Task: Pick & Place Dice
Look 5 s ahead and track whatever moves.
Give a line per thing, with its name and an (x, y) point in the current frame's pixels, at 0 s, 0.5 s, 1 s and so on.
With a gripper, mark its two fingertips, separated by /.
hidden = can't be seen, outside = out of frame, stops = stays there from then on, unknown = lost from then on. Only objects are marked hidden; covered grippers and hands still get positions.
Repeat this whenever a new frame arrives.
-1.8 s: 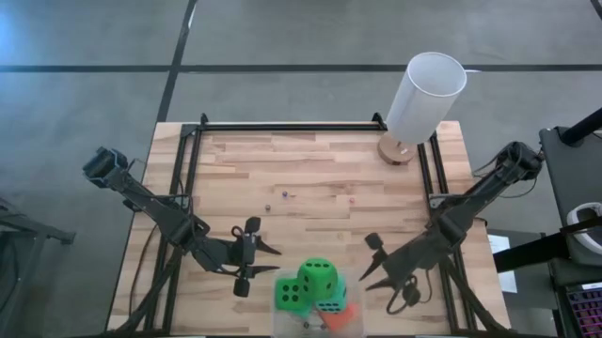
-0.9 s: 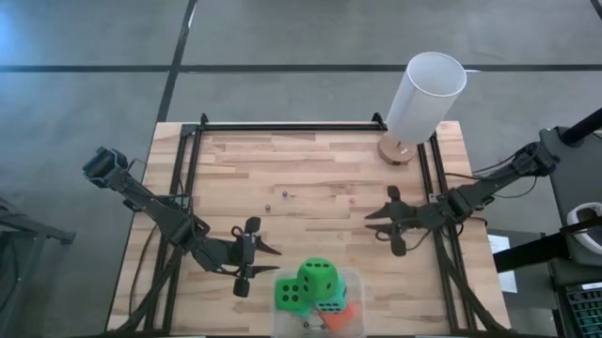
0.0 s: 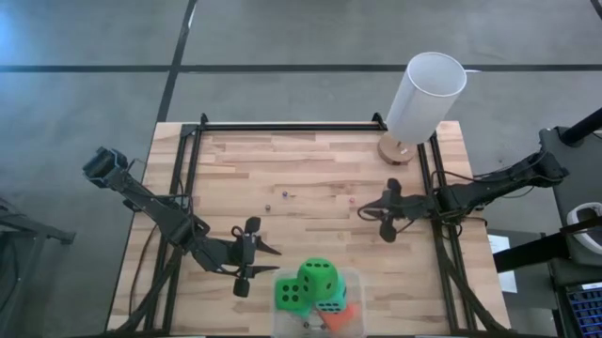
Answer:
robot's right gripper: (364, 211)/(365, 207) (363, 215)/(365, 205) (363, 213)/(366, 201) (365, 202)/(369, 192) (363, 198)/(368, 189) (357, 199)/(361, 191) (349, 200)/(354, 192) (348, 202)/(352, 193) (347, 201)/(349, 197) stops

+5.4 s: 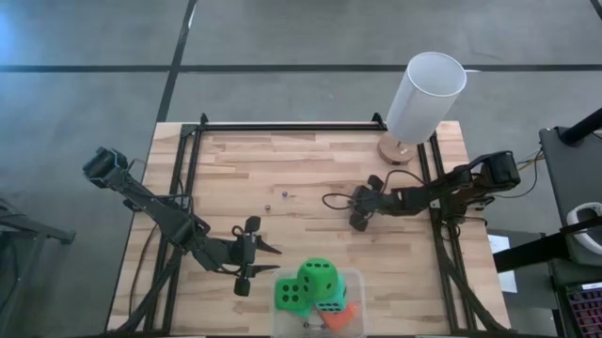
small pink die: (352, 200) (352, 200) (352, 200) (351, 200) (350, 199) (353, 195) (358, 187) (361, 192) (361, 205) (358, 237) (354, 269)
robot's right gripper: (348, 200)/(349, 198) (349, 200)/(350, 197) (349, 200)/(350, 197) (348, 200)/(349, 198) (347, 200)/(348, 198) (347, 196)/(348, 194) (358, 189)/(359, 186) (360, 190)/(361, 187) (361, 207)/(361, 204) (361, 247)/(360, 244) (355, 275)/(354, 271)

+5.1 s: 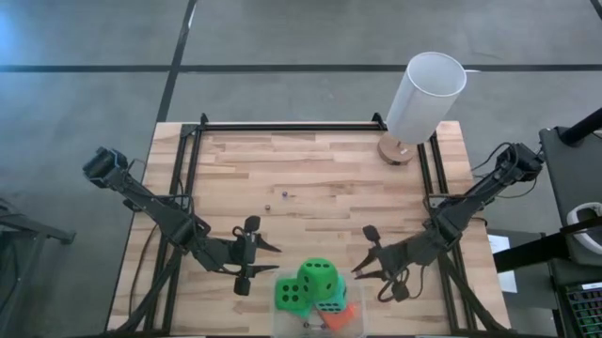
small pink die: (354, 275) (353, 289) (351, 301) (349, 307) hidden hidden hidden hidden hidden hidden hidden
robot's left gripper: (281, 252)/(279, 267) (281, 253)/(279, 267) (281, 252)/(279, 267) (281, 252)/(279, 267) (281, 252)/(279, 267) (261, 222)/(262, 235) (255, 197)/(259, 206) (260, 196)/(267, 202) (266, 200)/(274, 206) stops
robot's right gripper: (354, 277)/(353, 273) (355, 292)/(353, 289) (354, 306)/(352, 303) (352, 311)/(346, 303) (364, 302)/(358, 294) (372, 274)/(368, 268) (371, 261)/(368, 255) (368, 256)/(366, 250) stops

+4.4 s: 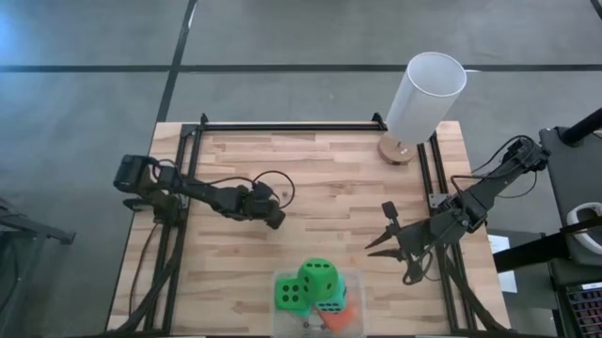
small dark die: hidden hidden hidden hidden hidden hidden hidden (262, 194) (266, 224) (280, 266) (292, 302)
robot's left gripper: (265, 201)/(273, 207) (263, 202)/(272, 207) (263, 204)/(272, 209) (263, 204)/(270, 208) (265, 205)/(269, 207) (265, 205)/(268, 207) (261, 196)/(264, 197) (258, 187)/(261, 189) (270, 220)/(270, 223) (283, 262)/(282, 267) (294, 306)/(292, 311)

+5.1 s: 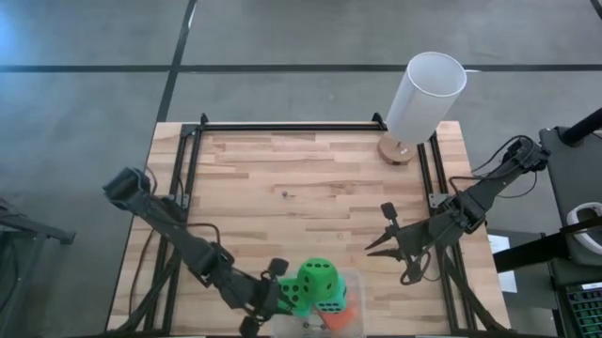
small dark die: (293, 309) (293, 314) (291, 326) (301, 329) stops
robot's left gripper: (295, 309)/(293, 313) (296, 310)/(292, 319) (293, 302)/(288, 313) (278, 253)/(276, 263) (273, 225)/(272, 234) (276, 213)/(277, 221) stops
robot's right gripper: (367, 255)/(366, 251) (367, 255)/(366, 251) (367, 255)/(365, 251) (367, 254)/(365, 250) (368, 228)/(368, 225) (362, 222)/(362, 219) (362, 222)/(362, 219) (362, 225)/(361, 217) (356, 230)/(353, 219) (344, 235)/(342, 226) (340, 233)/(338, 225)

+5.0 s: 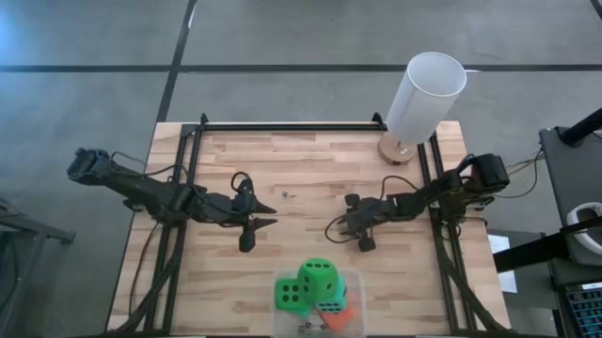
robot's left gripper: (277, 212)/(277, 221) (276, 213)/(277, 221) (267, 212)/(268, 220) (266, 195)/(269, 202) (275, 193)/(277, 199) (280, 193)/(282, 199) (287, 190)/(290, 196) (282, 187)/(287, 192) stops
robot's right gripper: (340, 233)/(338, 225) (342, 230)/(340, 222) (347, 216)/(345, 207) (353, 208)/(352, 199) (351, 207)/(350, 198) (350, 208)/(349, 200) stops

